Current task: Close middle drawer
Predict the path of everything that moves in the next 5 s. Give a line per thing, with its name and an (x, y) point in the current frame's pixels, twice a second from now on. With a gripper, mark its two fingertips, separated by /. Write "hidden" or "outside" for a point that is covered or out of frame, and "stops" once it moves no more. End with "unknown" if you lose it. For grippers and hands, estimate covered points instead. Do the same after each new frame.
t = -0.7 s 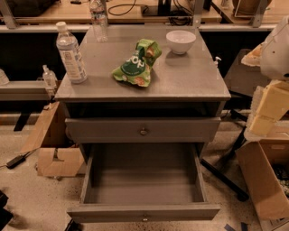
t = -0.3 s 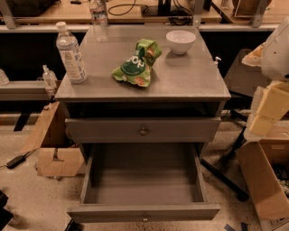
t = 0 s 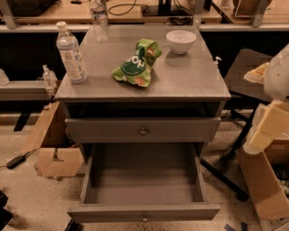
gray wooden drawer with knob: (144, 185) (144, 185) (144, 185) (144, 185) (144, 185) (144, 185) (144, 185) (144, 185) (144, 185) (144, 181) (144, 174)
robot gripper: (245, 78)/(247, 150) (236, 123)/(234, 165) (227, 156)/(226, 173) (221, 173)/(221, 177) (222, 173)/(221, 177) (209, 190)/(209, 195) (197, 208)/(197, 213) (187, 220)/(187, 226) (182, 223)/(182, 228) (181, 217)/(181, 221) (182, 210)/(182, 215)

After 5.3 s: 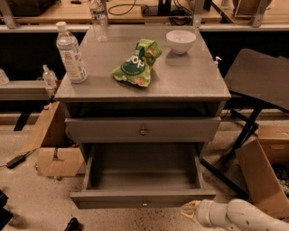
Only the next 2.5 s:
gray wooden drawer with knob: (144, 173) (144, 164) (144, 164) (144, 163) (144, 159) (144, 154)
robot gripper: (182, 208)/(182, 212) (179, 197)/(179, 200) (174, 197)/(173, 200) (168, 196)/(167, 199) (168, 191)/(167, 194) (167, 186)/(166, 189)

